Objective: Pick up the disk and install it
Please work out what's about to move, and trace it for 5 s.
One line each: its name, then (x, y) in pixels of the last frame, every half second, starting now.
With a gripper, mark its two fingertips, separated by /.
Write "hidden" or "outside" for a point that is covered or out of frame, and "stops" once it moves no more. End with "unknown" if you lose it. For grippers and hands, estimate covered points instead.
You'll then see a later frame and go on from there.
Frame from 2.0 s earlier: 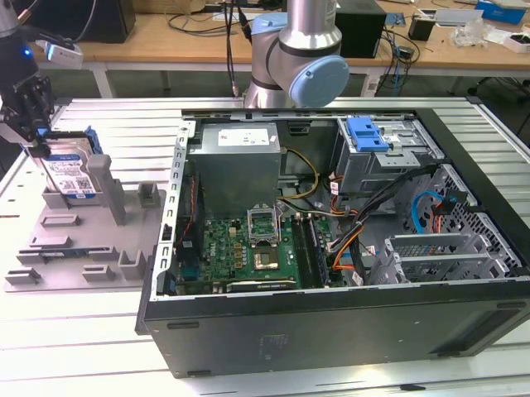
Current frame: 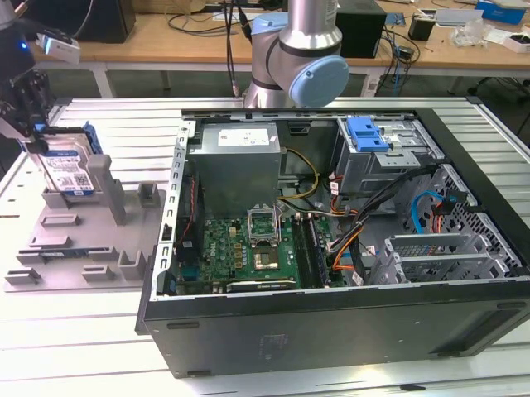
hard drive in blue caddy: (68, 164) (64, 158) (61, 153) (57, 147) (53, 139) (49, 128) (45, 117) (40, 104) (36, 92) (30, 74) (25, 57)
gripper: (52, 145)/(45, 155) (48, 139)/(41, 148) (44, 131)/(37, 141) (41, 125)/(33, 135) (37, 117)/(30, 127) (31, 105)/(23, 114) (25, 93)/(17, 102) (21, 82)/(11, 91) (14, 69)/(4, 77) (2, 43)/outside outside

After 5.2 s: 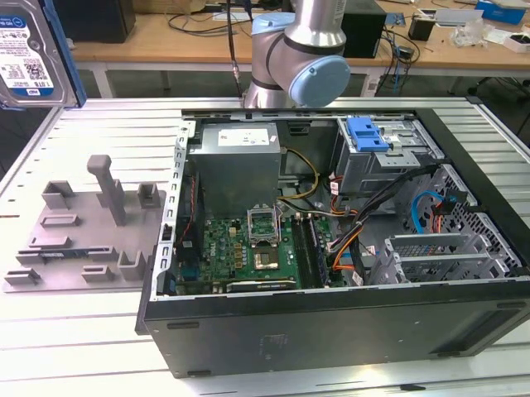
hard drive in blue caddy: (22, 50) (29, 50) (36, 51) (45, 52) (58, 55) (72, 58) (86, 62) (99, 65) (121, 71) (142, 77) (160, 82)
gripper: outside outside outside (16, 21)/(5, 28) (33, 24)/(23, 31) (48, 27)/(39, 35) (62, 30)/(53, 38) (77, 34)/(69, 43) (103, 41)/(96, 50) (122, 46)/(116, 56) (143, 52)/(138, 62)

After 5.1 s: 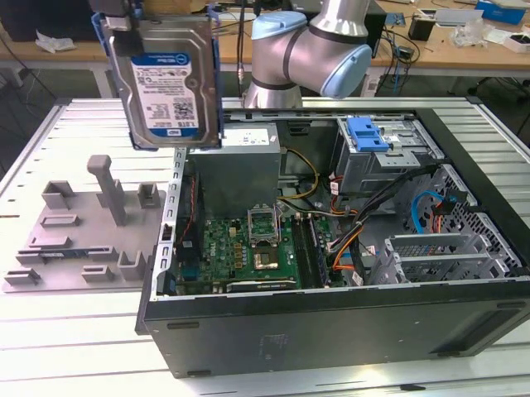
hard drive in blue caddy: (164, 84) (185, 88) (205, 94) (228, 100) (252, 108) (278, 116) (304, 124) (330, 132) (357, 140) (386, 149) (404, 154)
gripper: (149, 54)/(144, 64) (167, 59)/(163, 69) (186, 64)/(182, 75) (207, 69)/(205, 81) (233, 76)/(232, 89) (256, 83)/(257, 96) (277, 90)/(279, 103) (302, 97)/(307, 112) (333, 106)/(339, 122) (374, 118)/(383, 135) (374, 118)/(384, 135)

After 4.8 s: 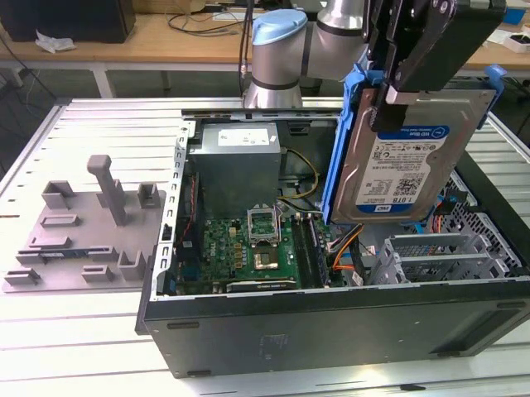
gripper: (374, 118)/(384, 135) (374, 118)/(384, 135) (374, 118)/(384, 135) (375, 118)/(384, 136) (375, 118)/(384, 136) (375, 118)/(385, 136) (375, 119)/(385, 136) (375, 119)/(385, 136) (375, 118)/(384, 136) (377, 121)/(387, 139) (383, 122)/(393, 141)

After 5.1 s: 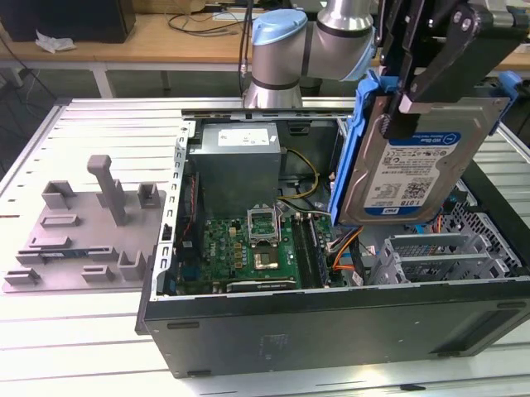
hard drive in blue caddy: (415, 159) (427, 159) (441, 160) (457, 160) (471, 161) (484, 161) (493, 163) (499, 164) stops
gripper: (385, 123)/(395, 142) (399, 123)/(409, 142) (413, 124)/(425, 143) (431, 124)/(444, 143) (445, 125)/(458, 143) (457, 126)/(471, 144) (468, 127)/(483, 146) (472, 129)/(487, 147) stops

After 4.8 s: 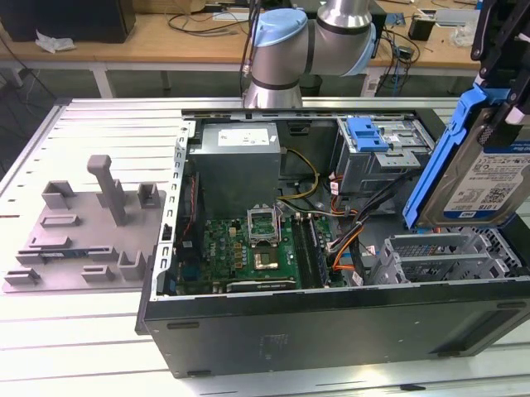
hard drive in blue caddy: (499, 165) (497, 166) (495, 168) (493, 170) (491, 172) (490, 174) (488, 176) (487, 177) (486, 179) stops
gripper: (472, 130)/(487, 148) (471, 130)/(486, 149) (468, 134)/(483, 152) (466, 135)/(480, 154) (464, 136)/(478, 154) (462, 138)/(476, 156) (461, 141)/(475, 159) (460, 143)/(473, 161) (459, 145)/(472, 163) (458, 147)/(471, 166) (457, 149)/(470, 168)

